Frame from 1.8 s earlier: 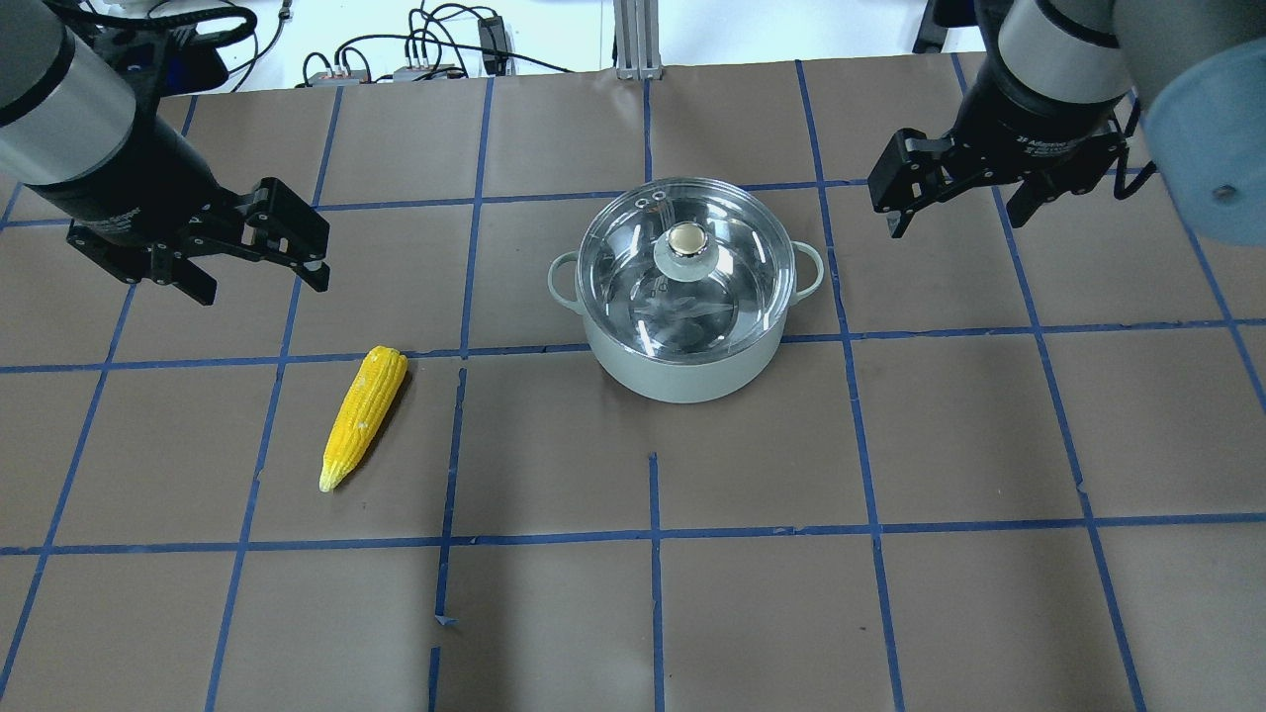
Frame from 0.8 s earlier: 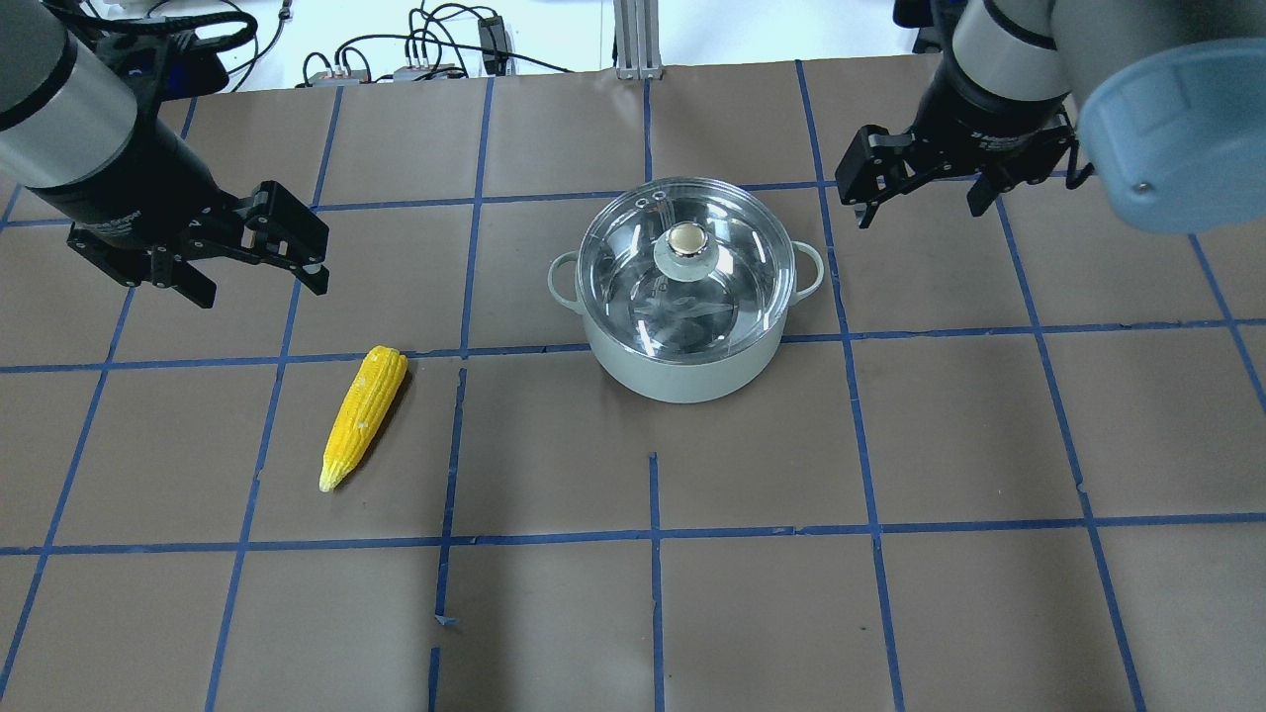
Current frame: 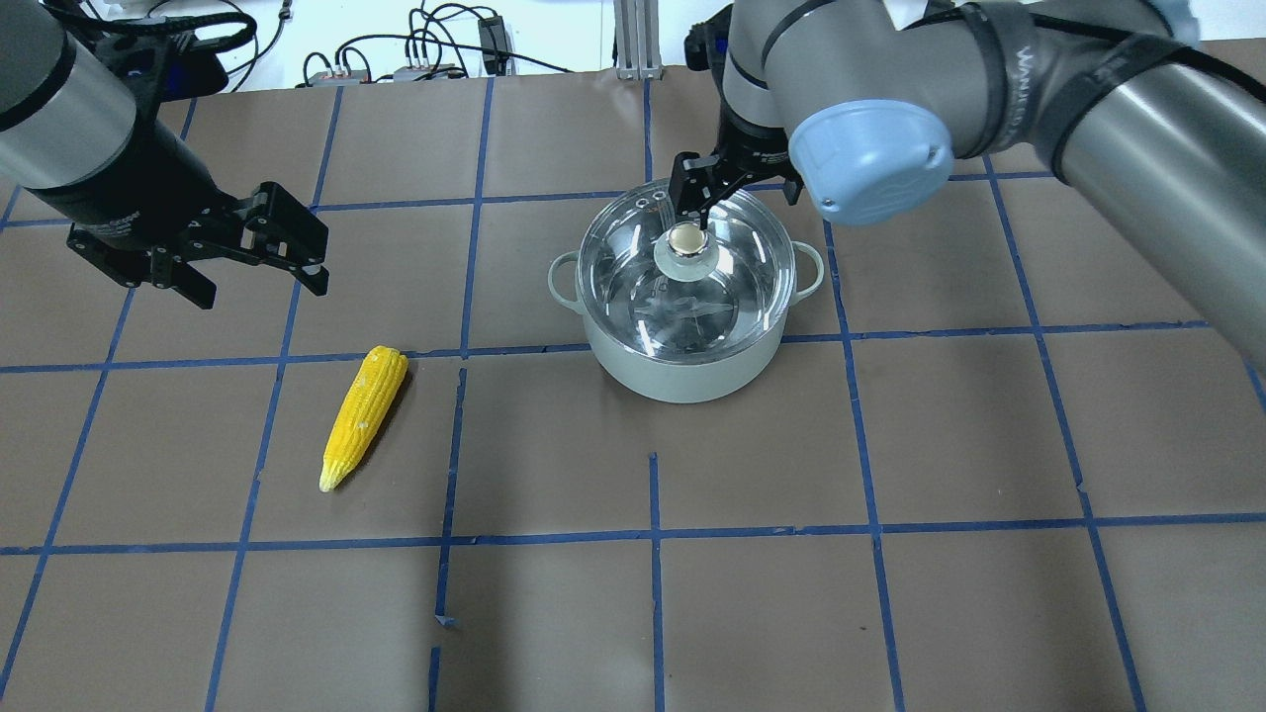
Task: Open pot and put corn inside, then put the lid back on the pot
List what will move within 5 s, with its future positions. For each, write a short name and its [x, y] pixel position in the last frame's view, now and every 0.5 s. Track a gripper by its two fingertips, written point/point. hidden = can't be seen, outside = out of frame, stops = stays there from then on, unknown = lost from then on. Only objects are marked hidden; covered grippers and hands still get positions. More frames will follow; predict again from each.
glass lid with knob: [686, 269] [686, 269] [686, 269] [689, 268] [697, 266] [698, 261] [704, 247] [773, 193] [883, 154] [930, 158] [938, 159]
robot's left gripper: [216, 298]/[320, 285] [218, 301]/[323, 289] [215, 305]/[321, 293] [215, 306]/[321, 294] [215, 306]/[321, 293] [217, 306]/[322, 293] [214, 304]/[319, 291] [232, 311]/[330, 305] [261, 334]/[341, 342] [283, 324]/[354, 335] [319, 342]/[385, 352]
robot's right gripper: [705, 222]/[787, 200] [663, 229]/[742, 206] [661, 234]/[739, 211] [666, 245]/[737, 223] [680, 243]/[724, 230] [681, 240]/[723, 228] [681, 230]/[724, 218] [738, 152]/[788, 137] [879, 105]/[937, 95] [922, 112]/[982, 107] [930, 109]/[991, 103]

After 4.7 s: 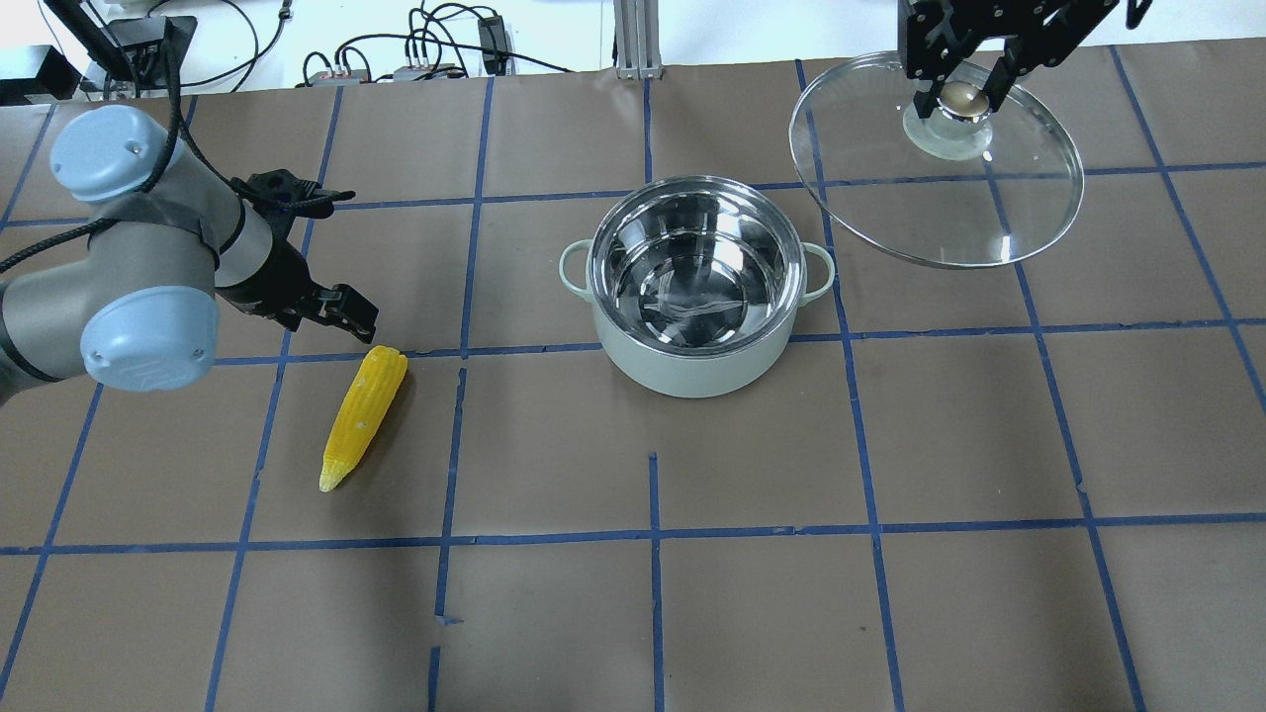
yellow corn cob: [362, 415] [362, 415] [362, 415] [362, 416] [364, 417] [343, 390] [271, 336] [207, 324] [189, 328] stops
robot's left gripper: [299, 325]/[367, 335] [330, 357]/[394, 369] [336, 380]/[400, 391] [338, 384]/[401, 395] [352, 390]/[390, 397] [342, 366]/[358, 368] [278, 309]/[297, 311] [212, 286]/[231, 286] [193, 295]/[215, 294] stops

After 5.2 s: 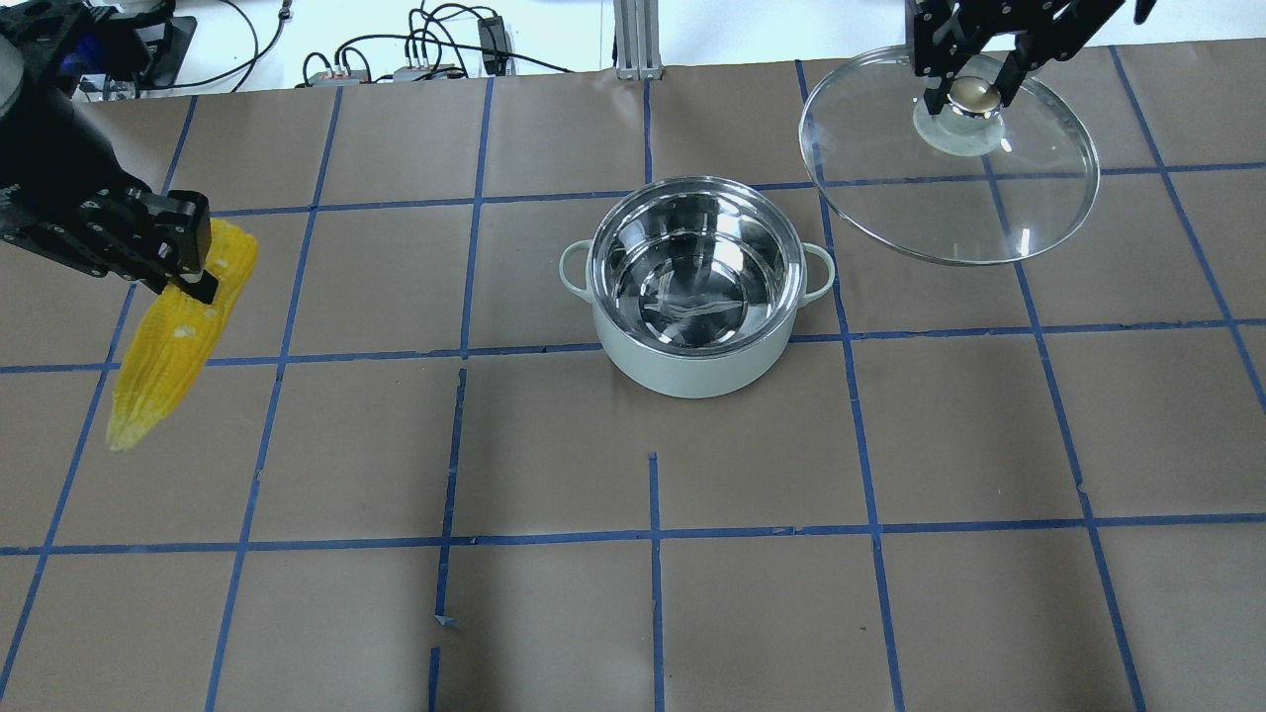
yellow corn cob: [180, 332] [224, 332] [294, 311] [450, 245] [578, 215] [675, 204] [681, 227] [696, 279] stops
glass lid with knob: [949, 154] [949, 154] [949, 154] [949, 154] [949, 154] [949, 154] [949, 154] [949, 154] [920, 156] [802, 165] [746, 196]
robot's left gripper: [187, 295]/[210, 295] [234, 298]/[256, 297] [283, 278]/[304, 276] [442, 206]/[462, 203] [611, 166]/[630, 163] [664, 174]/[682, 171] [648, 194]/[698, 187] [611, 181]/[694, 174] [485, 121]/[572, 123] [323, 103]/[423, 106] [247, 194]/[359, 199]
robot's right gripper: [935, 107]/[996, 101] [934, 106]/[996, 100] [934, 107]/[996, 101] [934, 107]/[995, 101] [934, 108]/[995, 101] [934, 108]/[995, 101] [934, 108]/[995, 102] [933, 108]/[994, 102] [915, 107]/[975, 102] [795, 127]/[847, 123] [732, 166]/[778, 162]

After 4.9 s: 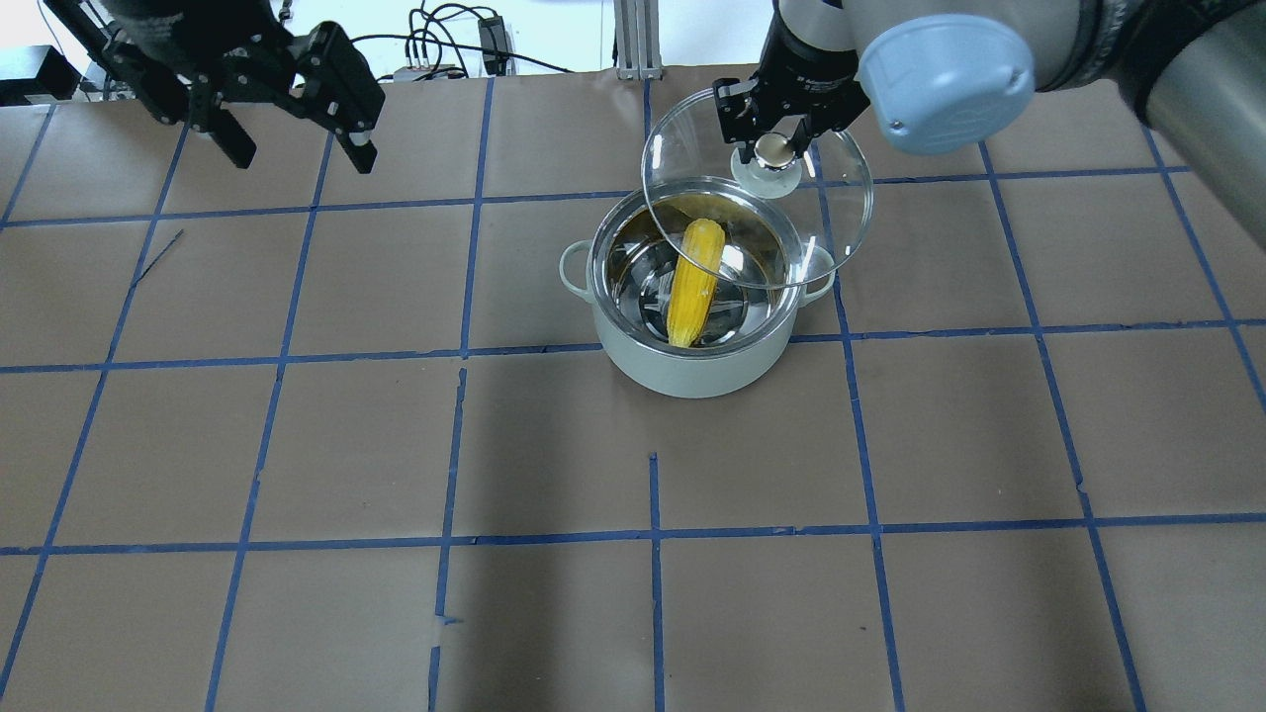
glass lid with knob: [758, 188] [712, 223] [703, 234] [700, 241] [698, 247] [700, 251] [702, 262] stops
robot's left gripper: [254, 161]/[366, 165] [233, 244]/[342, 249] [229, 247]/[336, 252] [235, 246]/[340, 251] [243, 239]/[346, 245] [241, 239]/[344, 245] [241, 239]/[345, 244] [242, 238]/[345, 244] [243, 238]/[346, 243] [243, 239]/[347, 244] [251, 252]/[353, 257]
robot's right gripper: [747, 156]/[794, 151] [699, 193]/[743, 187] [681, 211]/[725, 205] [681, 215]/[725, 209] [684, 221]/[727, 215] [686, 226]/[729, 220] [689, 235]/[732, 229] [685, 240]/[733, 233] [665, 232]/[745, 222] [712, 174]/[795, 166] [804, 108]/[895, 103]

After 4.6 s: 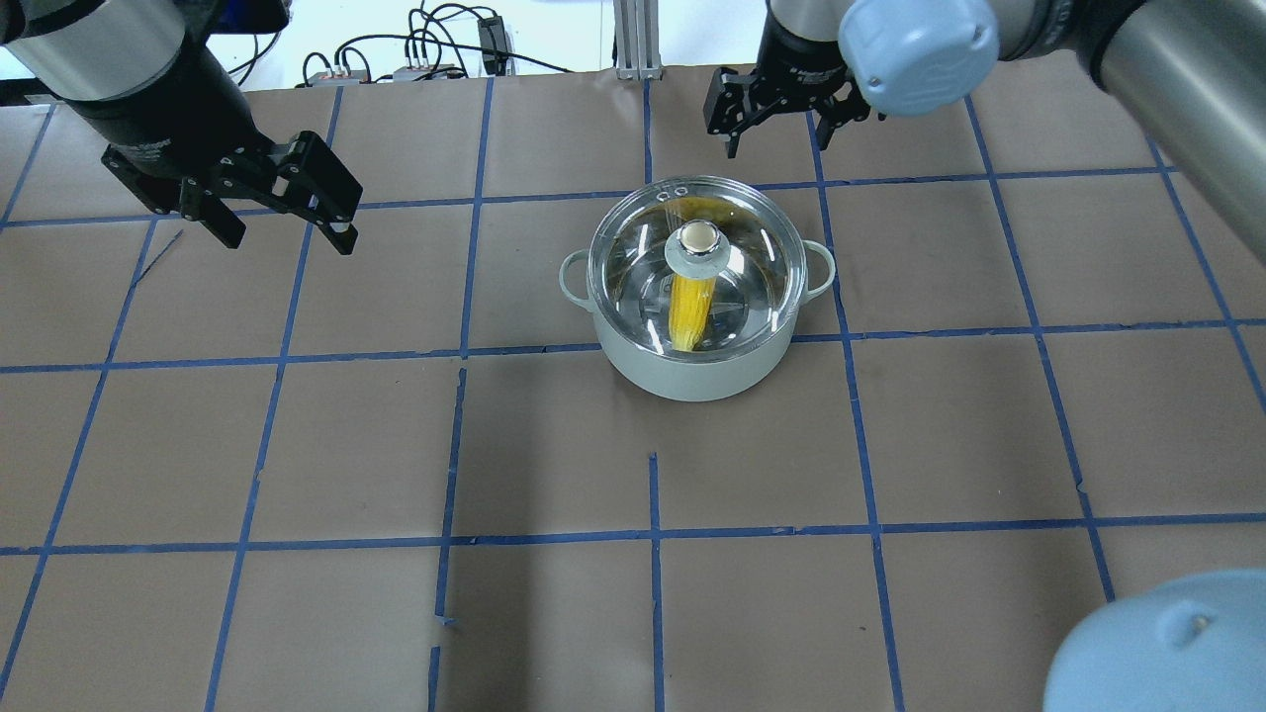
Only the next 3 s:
robot's right gripper: [733, 153]/[817, 147] [829, 106]/[924, 101] [921, 143]/[1033, 137] [925, 163]/[1039, 156] [918, 167]/[1028, 160] [929, 179]/[1043, 171] [937, 170]/[1053, 161]

